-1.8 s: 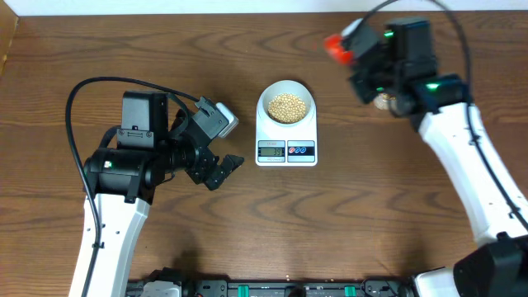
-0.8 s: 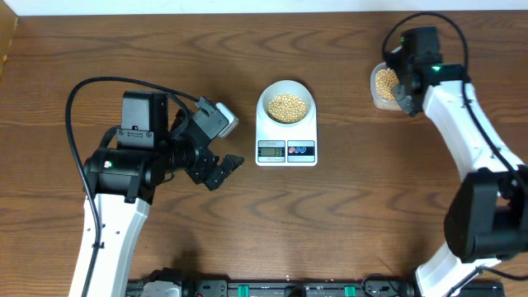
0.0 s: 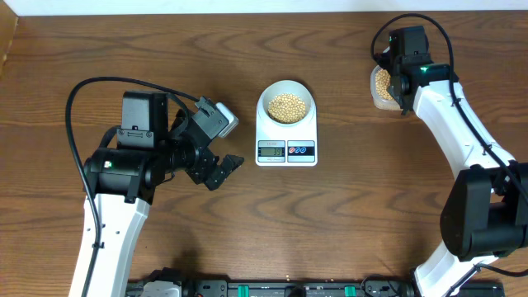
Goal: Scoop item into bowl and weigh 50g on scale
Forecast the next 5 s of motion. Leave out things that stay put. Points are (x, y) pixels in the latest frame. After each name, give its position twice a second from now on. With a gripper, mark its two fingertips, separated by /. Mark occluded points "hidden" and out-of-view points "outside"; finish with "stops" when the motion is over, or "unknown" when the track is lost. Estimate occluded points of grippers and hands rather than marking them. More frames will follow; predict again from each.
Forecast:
red plastic scoop: hidden hidden hidden hidden (407, 84) (409, 88) (414, 89) (419, 87) (424, 84) (426, 79) (428, 73)
robot's right gripper: (422, 83)/(422, 83) (420, 89)/(420, 89) (418, 94)/(418, 94) (404, 104)/(404, 104) (401, 103)/(401, 103) (406, 101)/(406, 101) (416, 99)/(416, 99) (428, 97)/(428, 97) (437, 94)/(437, 94) (449, 91)/(449, 91) (448, 86)/(448, 86)

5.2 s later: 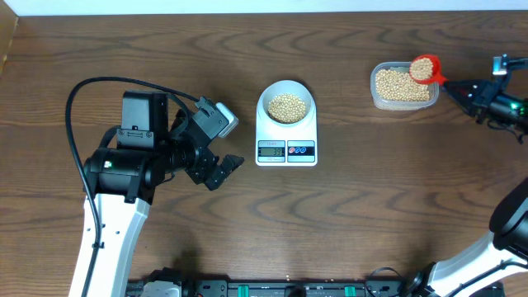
red plastic scoop: (428, 71) (381, 71) (335, 70) (310, 77) (302, 83) (302, 82) (303, 79) (296, 81) (296, 84) (297, 84) (303, 80)
robot's right gripper: (441, 84)/(441, 84) (394, 72)/(394, 72) (347, 75)/(347, 75) (327, 88)/(327, 88) (320, 92)/(320, 92) (320, 91)/(320, 91) (321, 87)/(321, 87) (314, 90)/(314, 90) stops

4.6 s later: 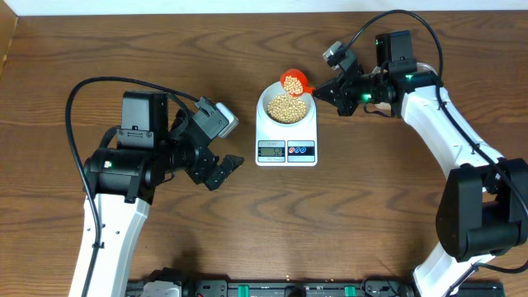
red plastic scoop: (297, 83) (305, 79) (313, 76) (321, 72) (361, 72) (401, 72) (424, 68) (420, 58) (369, 56) (313, 72) (296, 86)
robot's right gripper: (315, 92)/(315, 92) (314, 93)/(314, 93) (317, 92)/(317, 92) (342, 81)/(342, 81) (392, 72)/(392, 72) (428, 81)/(428, 81) (437, 79)/(437, 79) (427, 76)/(427, 76) (382, 61)/(382, 61) (322, 85)/(322, 85) (309, 97)/(309, 97)

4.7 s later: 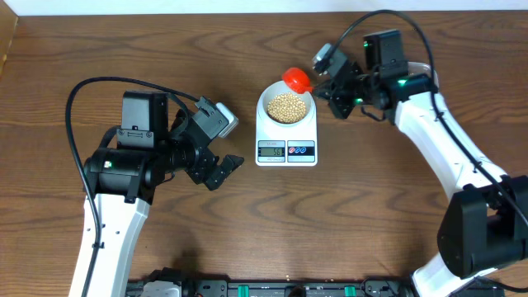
red plastic scoop: (299, 82) (295, 89) (291, 93) (292, 96) (289, 104) (287, 105) (300, 92) (328, 79) (393, 69) (425, 68) (423, 59)
robot's right gripper: (315, 91)/(315, 91) (308, 99)/(308, 99) (307, 102)/(307, 102) (307, 104)/(307, 104) (303, 113)/(303, 113) (303, 112)/(303, 112) (316, 100)/(316, 100) (342, 88)/(342, 88) (406, 82)/(406, 82) (431, 82)/(431, 82) (431, 80)/(431, 80)

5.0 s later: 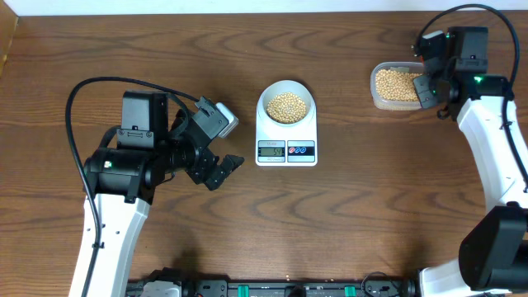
red plastic scoop: (423, 59) (324, 64) (288, 89) (292, 92) (292, 94) (289, 97) (288, 100) (294, 94) (299, 88) (302, 86) (324, 78)
robot's right gripper: (431, 80)/(431, 80) (338, 77)/(338, 77) (305, 98)/(305, 98) (307, 101)/(307, 101) (307, 102)/(307, 102) (298, 111)/(298, 111) (300, 110)/(300, 110) (315, 100)/(315, 100) (320, 95)/(320, 95) (320, 95)/(320, 95) (342, 85)/(342, 85)

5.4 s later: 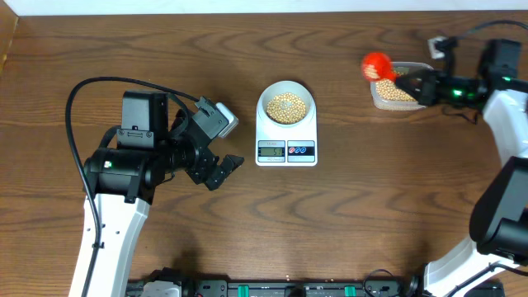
red plastic scoop: (380, 68) (416, 71) (424, 71) (416, 66) (359, 63) (316, 72) (300, 82) (295, 86) stops
robot's right gripper: (398, 81)/(398, 81) (432, 82)/(432, 82) (435, 86)/(435, 86) (424, 82)/(424, 82) (369, 73)/(369, 73) (328, 85)/(328, 85) (318, 92)/(318, 92) (311, 97)/(311, 97) stops

